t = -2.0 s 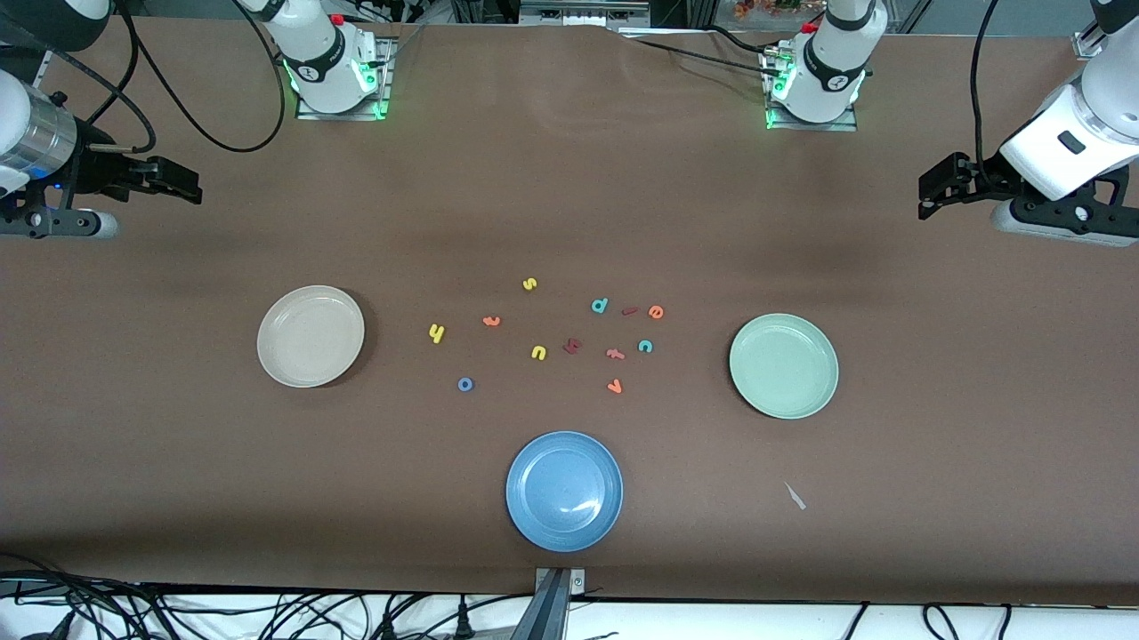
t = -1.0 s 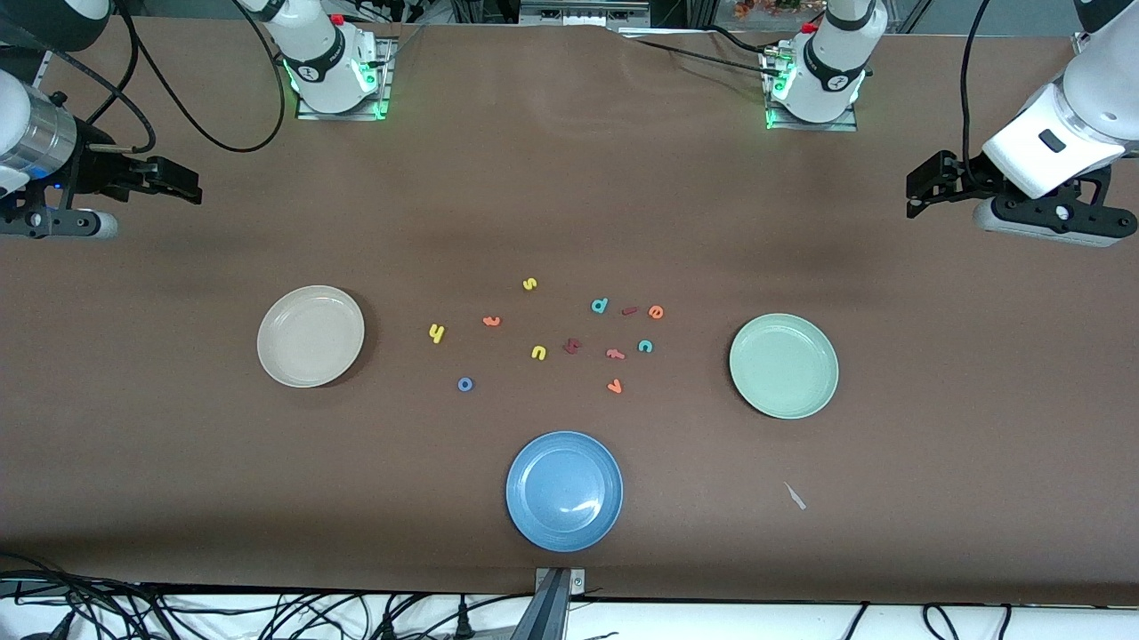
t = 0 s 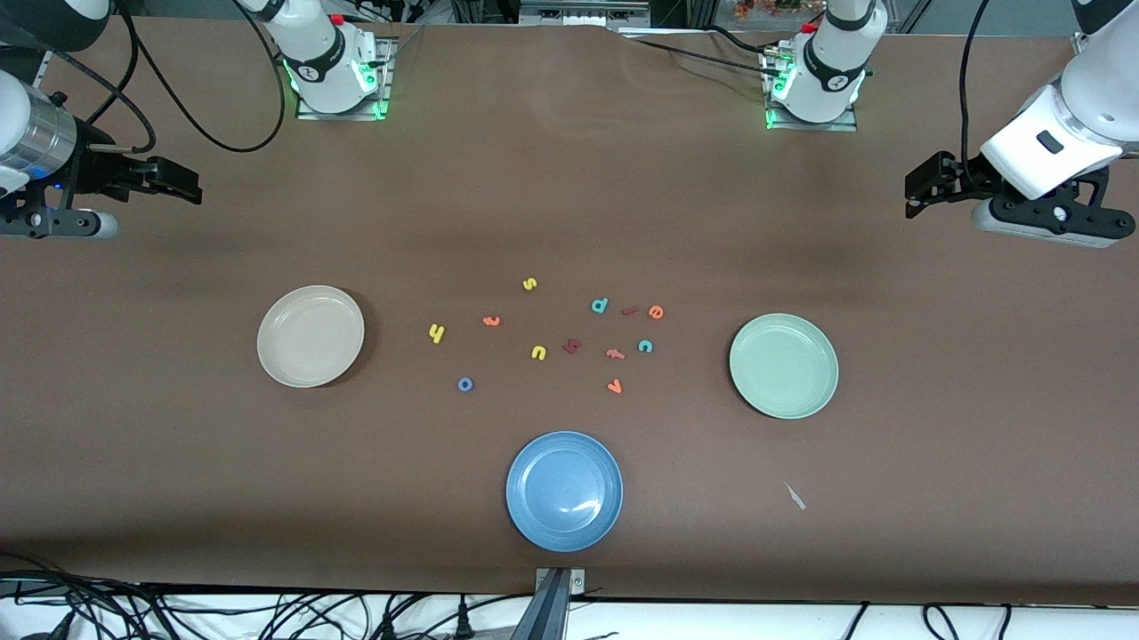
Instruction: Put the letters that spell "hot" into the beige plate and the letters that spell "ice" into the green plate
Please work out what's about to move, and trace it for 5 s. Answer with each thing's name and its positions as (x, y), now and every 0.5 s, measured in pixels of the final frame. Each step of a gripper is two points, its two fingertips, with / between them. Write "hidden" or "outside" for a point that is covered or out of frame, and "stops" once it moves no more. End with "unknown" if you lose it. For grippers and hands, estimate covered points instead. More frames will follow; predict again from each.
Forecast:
robot's left gripper: (909, 213)/(981, 224) (908, 213)/(980, 224) (909, 213)/(981, 224) (897, 216)/(969, 230) (836, 217)/(903, 237) (792, 223)/(853, 246) (757, 223)/(813, 248) (695, 280)/(744, 305) (659, 315)/(703, 337) (641, 325)/(684, 342) (628, 337)/(662, 351)
robot's right gripper: (131, 196)/(197, 198) (131, 196)/(197, 198) (131, 196)/(197, 198) (131, 196)/(197, 198) (130, 196)/(196, 198) (130, 197)/(195, 198) (165, 210)/(227, 209) (225, 234)/(285, 242) (320, 284)/(371, 301) (401, 329)/(441, 354) (413, 332)/(448, 359)

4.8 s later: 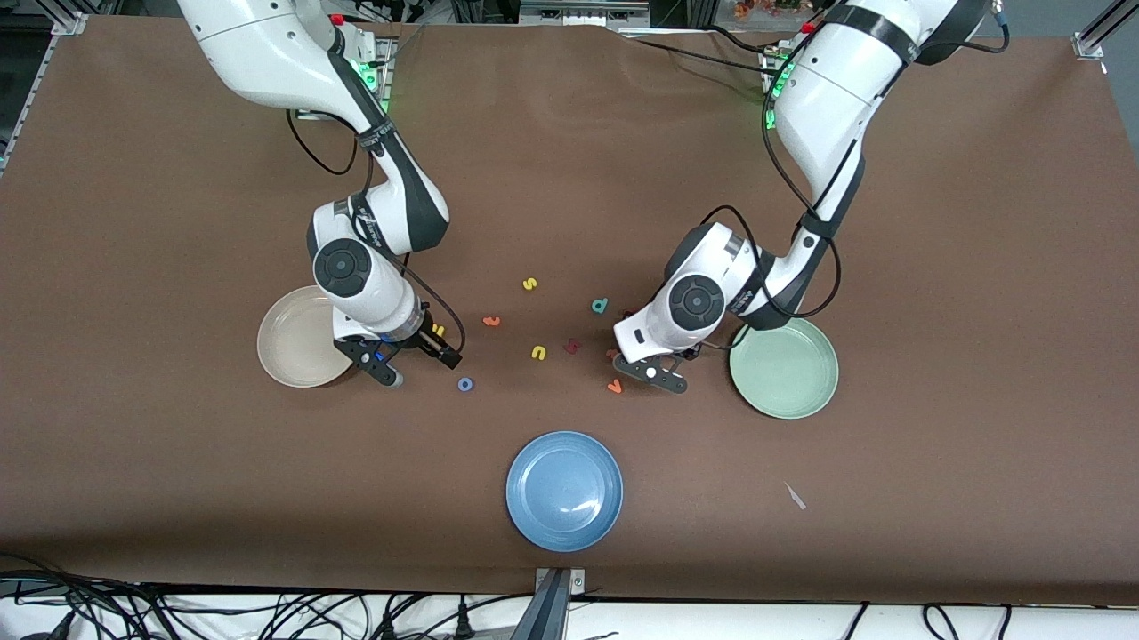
yellow letter h: (436, 332) hidden hidden hidden hidden hidden hidden hidden (322, 334) stops
robot's left gripper: (632, 333)/(670, 349) (629, 339)/(658, 350) (632, 340)/(650, 346) (638, 343)/(649, 347) (650, 351)/(662, 355) (655, 351)/(666, 355) (695, 348)/(708, 350) (734, 354)/(747, 356) (782, 362)/(796, 362) (828, 365)/(841, 367) (813, 370)/(826, 371)
robot's right gripper: (414, 334)/(450, 361) (413, 326)/(447, 353) (419, 323)/(450, 346) (427, 327)/(447, 342) (433, 332)/(442, 339) (409, 333)/(420, 340) (344, 325)/(357, 330) (306, 327)/(328, 331) (313, 323)/(356, 336) (375, 319)/(412, 344) (428, 312)/(453, 350)

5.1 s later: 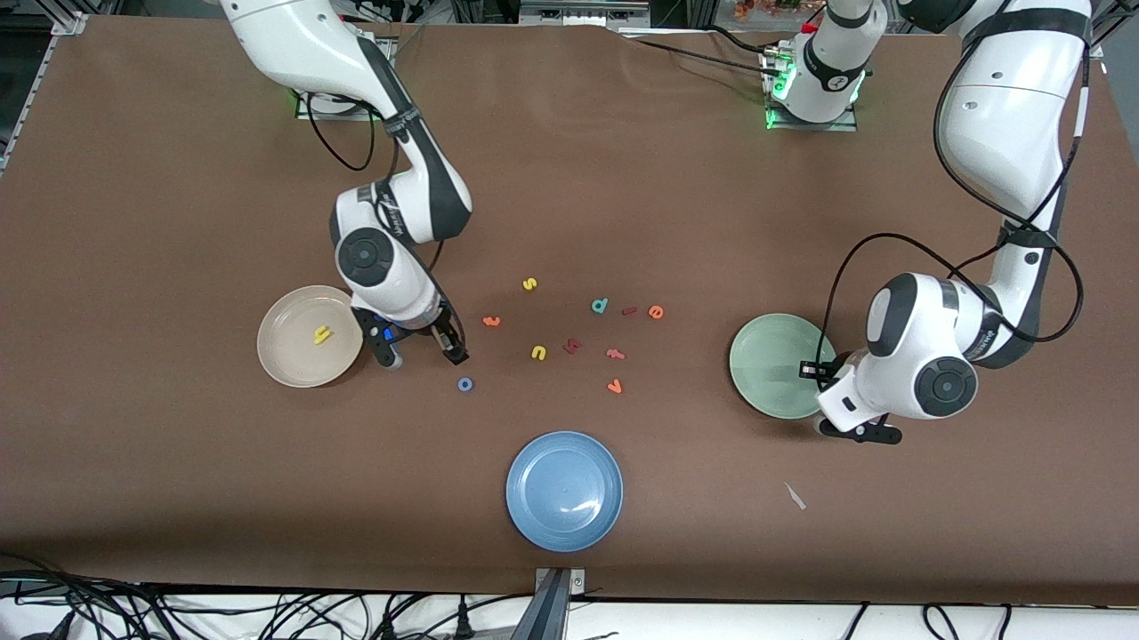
robot's left gripper: (811, 369)/(824, 371) (795, 373)/(808, 375) (790, 378)/(802, 380) (787, 380)/(799, 381) (788, 381)/(812, 384) (755, 374)/(804, 386) (712, 357)/(760, 374) (668, 334)/(713, 356) (640, 315)/(683, 340) (632, 291)/(667, 322) (623, 278)/(652, 315)
robot's right gripper: (436, 314)/(459, 352) (470, 315)/(486, 356) (490, 305)/(503, 346) (485, 306)/(496, 347) (486, 305)/(497, 344) (489, 304)/(497, 337) (491, 310)/(497, 332) (493, 316)/(496, 325) (494, 318)/(496, 326) (461, 306)/(466, 313) (387, 294)/(394, 300)

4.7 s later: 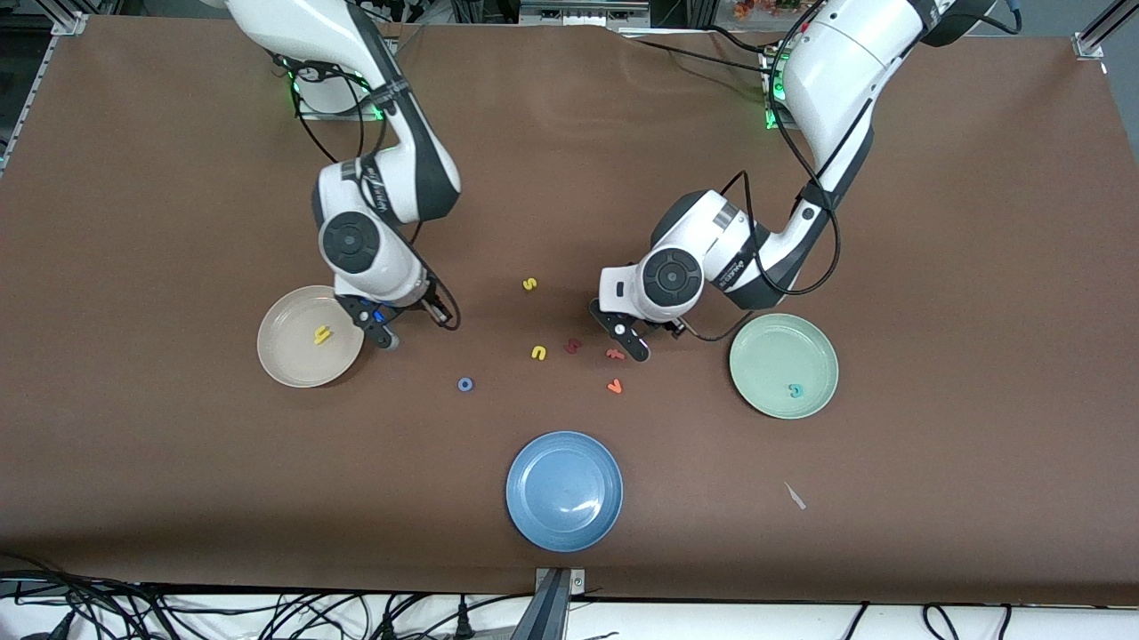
robot's left gripper: (632, 286)/(664, 320) (624, 275)/(650, 313) (623, 279)/(647, 316) (628, 294)/(644, 318) (625, 302)/(637, 321) (631, 309)/(633, 312) (656, 308)/(657, 311) (716, 327)/(718, 330) (752, 338)/(754, 342) (754, 348)/(759, 358) (722, 324)/(750, 360)
robot's right gripper: (429, 301)/(435, 308) (347, 294)/(355, 298) (300, 296)/(312, 301) (314, 301)/(355, 318) (395, 328)/(434, 354) (433, 353)/(473, 376) (449, 363)/(490, 383) (449, 365)/(483, 384) (450, 368)/(479, 384) stops

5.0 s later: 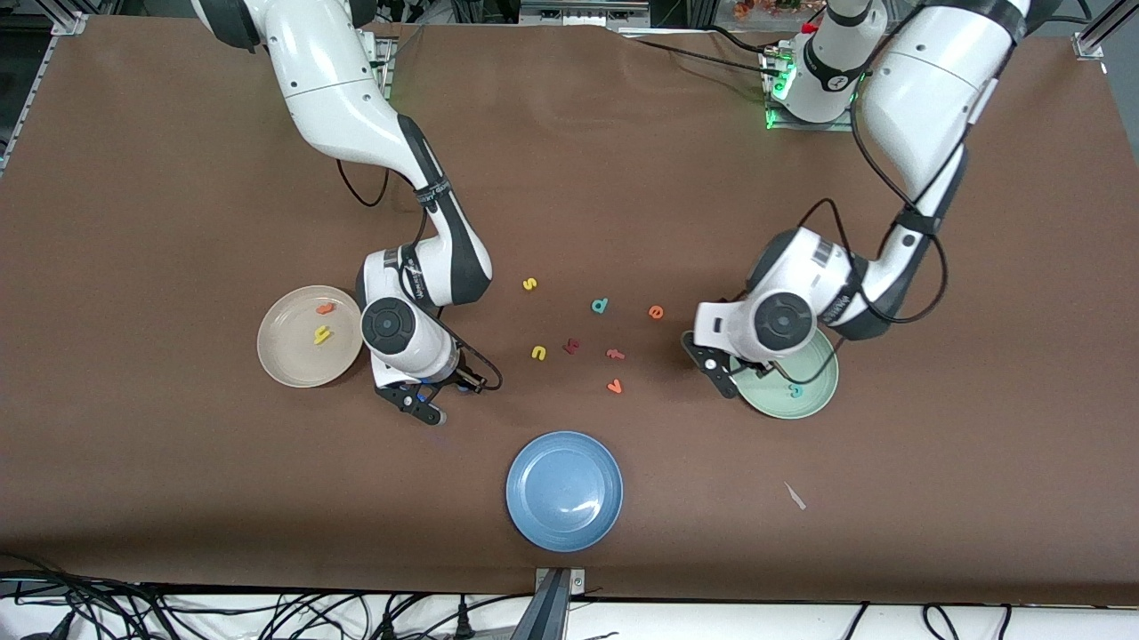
blue letter o: (464, 384) hidden hidden hidden hidden (312, 324) stops
robot's left gripper: (721, 323)/(749, 359) (657, 297)/(699, 320) (635, 294)/(673, 308) (644, 297)/(672, 308) (647, 300)/(673, 311) (646, 306)/(669, 315) (658, 315)/(669, 319) (694, 326)/(706, 330) (761, 339)/(773, 345) (789, 348)/(801, 355) (788, 348)/(800, 355)
robot's right gripper: (452, 372)/(473, 384) (456, 376)/(469, 384) (457, 377)/(469, 383) (450, 378)/(462, 385) (365, 354)/(378, 359) (302, 311)/(315, 313) (280, 305)/(316, 310) (277, 304)/(323, 313) (276, 296)/(325, 306) (237, 295)/(291, 301) (171, 232)/(235, 237)

